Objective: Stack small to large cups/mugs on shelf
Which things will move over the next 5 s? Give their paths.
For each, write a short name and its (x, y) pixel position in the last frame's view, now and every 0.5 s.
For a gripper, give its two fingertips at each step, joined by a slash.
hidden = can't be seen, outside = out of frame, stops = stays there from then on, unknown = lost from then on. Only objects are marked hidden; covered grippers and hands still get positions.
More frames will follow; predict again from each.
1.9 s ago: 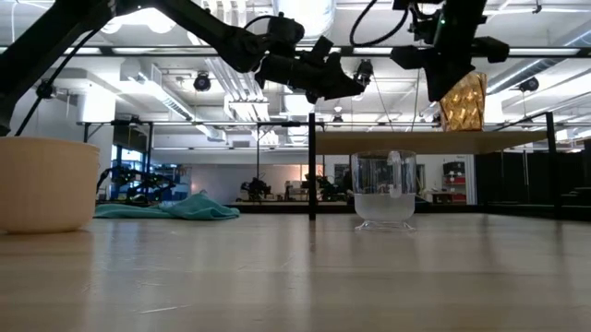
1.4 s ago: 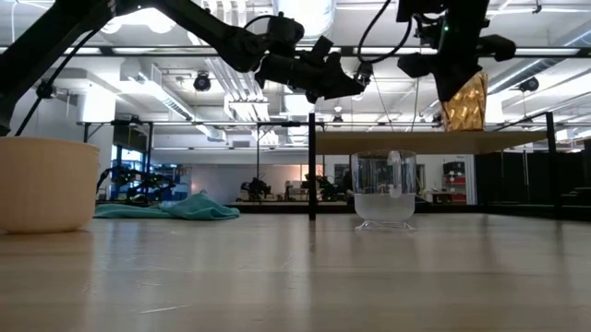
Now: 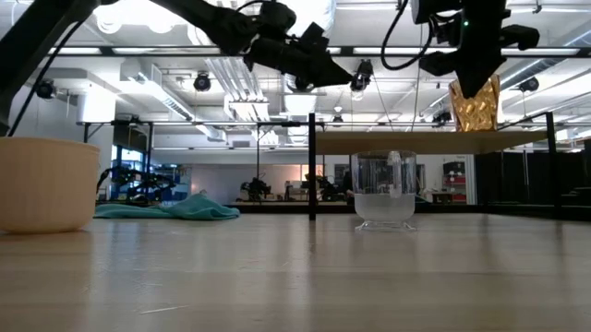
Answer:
robot's left gripper: (349, 79)/(352, 77) (303, 59)/(303, 55) (234, 46)/(233, 37) (154, 47)/(152, 40) (75, 113)/(67, 108) (103, 132)/(92, 130) (113, 131)/(97, 128) (124, 138)/(108, 134) (116, 139)/(106, 137) (98, 141)/(90, 139) (95, 158)/(87, 155)
robot's right gripper: (466, 98)/(469, 97) (446, 60)/(448, 61) (439, 48)/(441, 51) (403, 74)/(409, 81) (409, 65)/(411, 71) (409, 63)/(411, 69) (408, 62)/(410, 69) (391, 54)/(394, 61) stops

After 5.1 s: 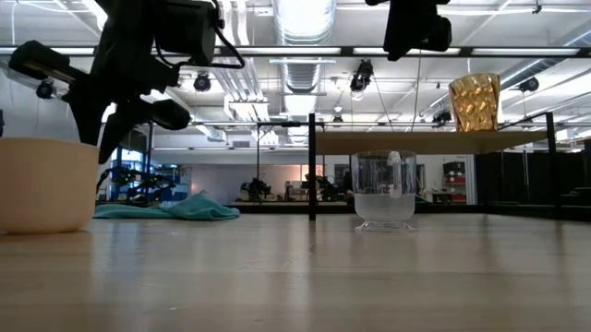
beige mug: (44, 184) (68, 184) (185, 101) (237, 83) (289, 65) (299, 64) (298, 67) (299, 67) (302, 63) stops
robot's left gripper: (95, 160)/(87, 157) (107, 153)/(107, 153) (186, 88)/(186, 88) (238, 96)/(238, 96) (265, 58)/(265, 58) (268, 58)/(268, 58) (266, 63)/(266, 63) (274, 58)/(274, 58) (273, 57)/(273, 57) (271, 59)/(271, 59) (279, 54)/(279, 54)
robot's right gripper: (389, 53)/(391, 60) (389, 53)/(391, 60) (378, 47)/(381, 56) (329, 23)/(333, 33) (333, 41)/(339, 50) (331, 44)/(337, 50) (334, 43)/(340, 47) (328, 37)/(335, 42) (330, 37)/(336, 41) stops

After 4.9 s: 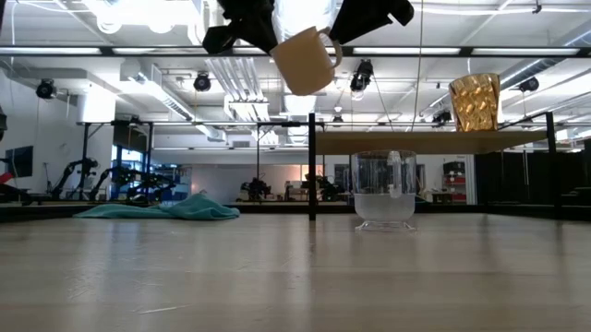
beige mug: (305, 61) (308, 56) (309, 56) (314, 57) (322, 54) (338, 65) (372, 91) (385, 177) (294, 187) (250, 193) (250, 193)
clear plastic footed mug: (384, 190) (384, 190) (384, 190) (384, 190) (384, 190) (384, 190) (384, 190) (388, 189) (404, 186) stops
robot's left gripper: (278, 55)/(278, 55) (280, 53)/(280, 53) (287, 48)/(287, 48) (290, 46)/(290, 46) (294, 45)/(294, 45) (311, 52)/(311, 52) (355, 56)/(355, 56) (354, 68)/(354, 68) (305, 58)/(305, 58) (264, 85)/(264, 85) (261, 94)/(261, 94)
robot's right gripper: (333, 39)/(339, 41) (333, 39)/(340, 42) (337, 41)/(339, 42) (345, 44)/(346, 44) (352, 43)/(354, 44) (360, 49)/(362, 49) (410, 57)/(410, 57) (414, 64)/(415, 64) (428, 67)/(429, 67) (416, 69)/(417, 69) (410, 79)/(411, 80)

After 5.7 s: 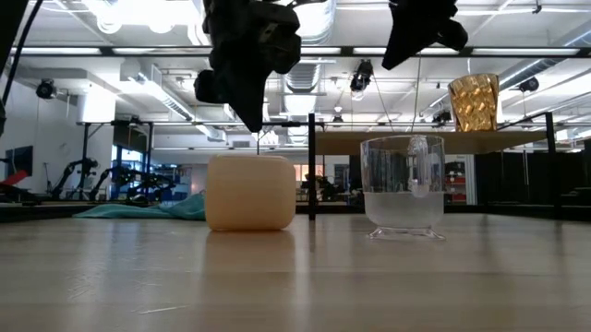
beige mug: (250, 193) (250, 193) (250, 193) (250, 193) (250, 193) (250, 193) (250, 193) (250, 193) (254, 193) (276, 192) (297, 192)
robot's left gripper: (251, 130)/(251, 130) (224, 89)/(224, 89) (226, 97)/(226, 97) (199, 127)/(199, 127) (202, 129)/(202, 129) (194, 136)/(194, 136) (193, 146)/(193, 146) (197, 156)/(201, 148) (217, 149)/(224, 135) (222, 167)/(231, 153) (248, 174)/(256, 159)

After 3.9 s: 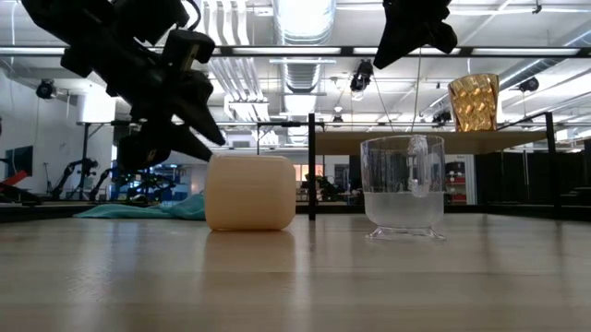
beige mug: (250, 193) (272, 192) (293, 192) (306, 192) (307, 192) (311, 192) (315, 192) (297, 164) (246, 94) (248, 87) (258, 65)
robot's left gripper: (209, 157)/(216, 144) (220, 159)/(228, 145) (249, 167)/(256, 152) (264, 161)/(271, 145) (266, 162)/(273, 147) (274, 169)/(281, 155) (291, 165)/(295, 157) (291, 129)/(291, 128) (223, 58)/(223, 58) (220, 52)/(220, 52) (229, 28)/(229, 28)
robot's right gripper: (377, 67)/(377, 67) (377, 67)/(377, 67) (377, 67)/(378, 68) (379, 72)/(380, 72) (380, 73)/(380, 73) (380, 73)/(380, 73) (380, 73)/(380, 73) (380, 73)/(380, 74) (378, 72)/(378, 72) (332, 29)/(332, 30) (316, 56)/(317, 57)

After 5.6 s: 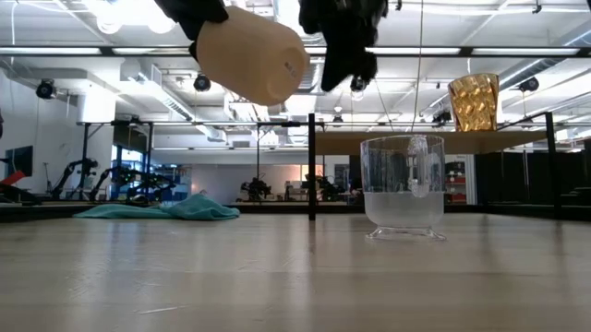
beige mug: (252, 56) (242, 46) (236, 35) (238, 31) (240, 30) (241, 29) (240, 30) (240, 30) (244, 27) (252, 24) (255, 28)
robot's left gripper: (221, 20)/(221, 20) (206, 11)/(206, 11) outside outside outside outside outside outside outside outside outside
robot's right gripper: (326, 89)/(326, 89) (313, 22)/(313, 23) (329, 43)/(329, 43) (328, 43)/(328, 44) (319, 39)/(320, 40) (331, 44)/(331, 45) (325, 19)/(324, 24) (326, 9)/(322, 25) (312, 2)/(310, 18) outside/(300, 12) (307, 2)/(309, 20)

